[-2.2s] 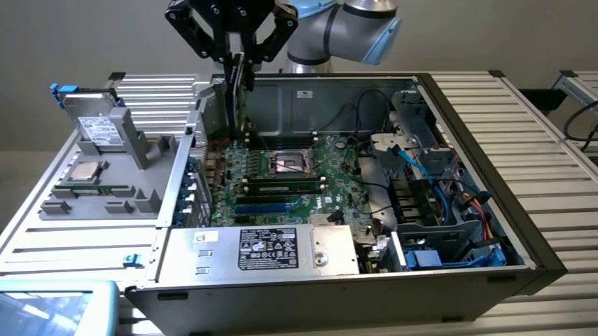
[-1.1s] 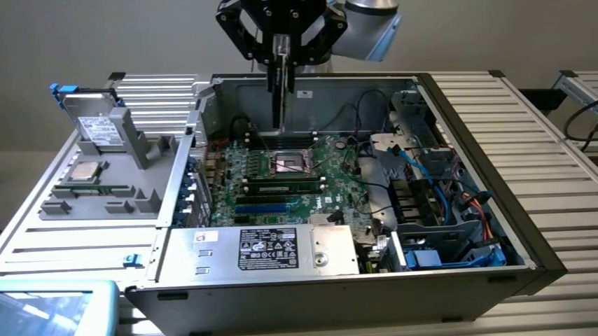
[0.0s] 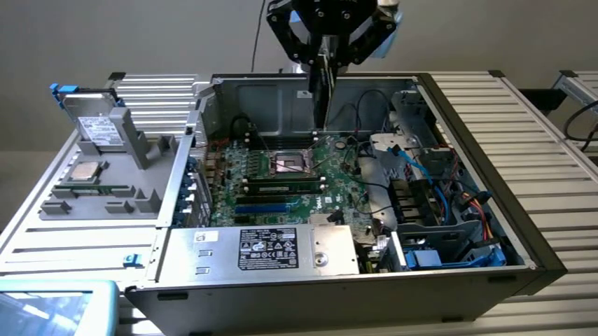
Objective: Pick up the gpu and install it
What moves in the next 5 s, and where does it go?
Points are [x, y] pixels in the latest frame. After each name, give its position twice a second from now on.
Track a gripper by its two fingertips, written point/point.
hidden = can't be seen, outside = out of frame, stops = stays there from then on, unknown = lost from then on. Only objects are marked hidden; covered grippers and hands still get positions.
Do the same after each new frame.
green and black graphics card: [323, 89] [337, 89] [350, 90] [363, 90] [370, 90] [373, 91] [373, 91] [373, 91] [372, 90] [371, 89] [368, 87]
gripper: [327, 86]/[312, 86] [340, 87]/[325, 86] [351, 87]/[336, 86] [363, 87]/[349, 86] [370, 88]/[356, 87] [372, 88]/[357, 87] [372, 88]/[357, 87] [372, 88]/[357, 87] [371, 88]/[357, 88] stops

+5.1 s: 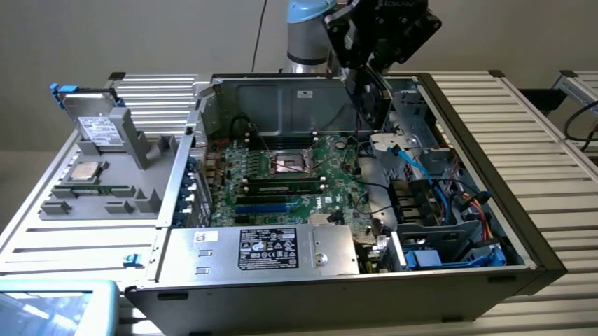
green and black graphics card: [367, 87] [364, 86] [361, 85] [358, 85] [356, 85] [353, 86] [351, 86] [349, 87] [348, 89] stops
gripper: [367, 87]/[353, 88] [365, 87]/[352, 89] [363, 87]/[351, 90] [361, 88]/[350, 91] [360, 88]/[349, 93] [358, 90]/[348, 94] [356, 91]/[348, 96] [355, 92]/[347, 98] [354, 93]/[347, 99] [354, 95]/[348, 102] [354, 97]/[350, 104]

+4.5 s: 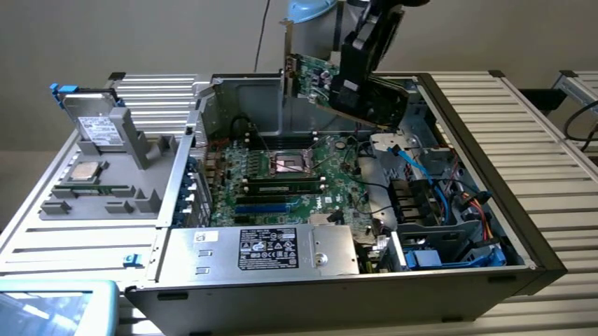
green and black graphics card: [347, 91] [348, 93] [348, 95] [349, 98] [349, 101] [349, 103] [349, 103] [346, 99] [345, 98] [344, 99] [340, 100]
gripper: [354, 95]/[348, 102] [354, 97]/[350, 104] [356, 100]/[353, 107] [358, 102]/[356, 110] [358, 104]/[358, 112] [358, 107]/[359, 115] [358, 107]/[360, 115] [356, 103]/[357, 110] stops

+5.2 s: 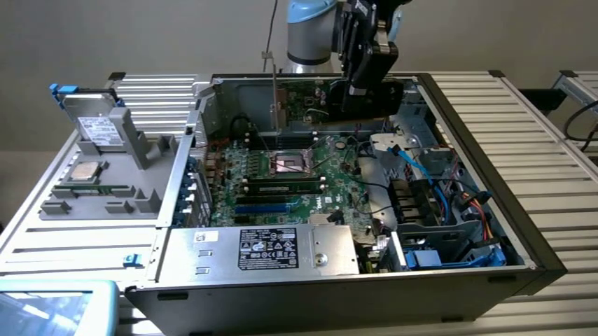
green and black graphics card: [338, 101] [323, 101] [311, 101] [302, 103] [297, 105] [293, 107] [289, 112] [285, 117] [281, 121] [278, 126] [277, 131]
gripper: [346, 101]/[349, 109] [330, 100]/[333, 108] [320, 101]/[322, 109] [311, 102]/[314, 110] [306, 105]/[308, 113] [305, 107]/[306, 115] [296, 110]/[297, 118] [292, 116]/[293, 123] [290, 121]/[291, 129] [288, 126]/[289, 134] [287, 132]/[287, 139]

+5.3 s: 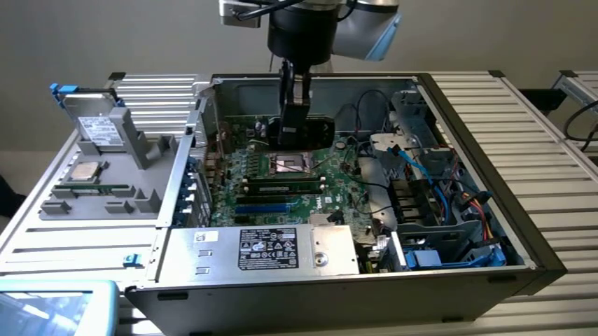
green and black graphics card: [276, 133] [274, 135] [271, 137] [270, 140] [269, 144] [268, 148] [266, 151] [265, 157] [264, 163] [263, 170] [262, 174]
gripper: [287, 134]/[287, 142] [286, 135]/[286, 143] [281, 136]/[282, 144] [280, 140]/[280, 148] [279, 144]/[279, 152] [277, 146]/[277, 154] [277, 151]/[277, 159] [276, 156]/[276, 165] [274, 162]/[274, 171] [274, 169]/[274, 178] [274, 175]/[274, 184]

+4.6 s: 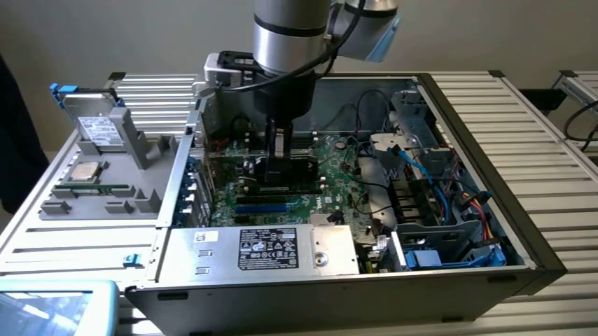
green and black graphics card: [263, 171] [262, 175] [262, 179] [262, 183] [262, 186] [261, 187] [260, 188] [259, 189] [257, 191] stops
gripper: [274, 170]/[274, 179] [274, 176]/[274, 185] [273, 181]/[273, 190] [273, 183]/[273, 192] [273, 185]/[273, 194] [272, 185]/[272, 194] [271, 186]/[271, 196] [270, 188]/[270, 197] stops

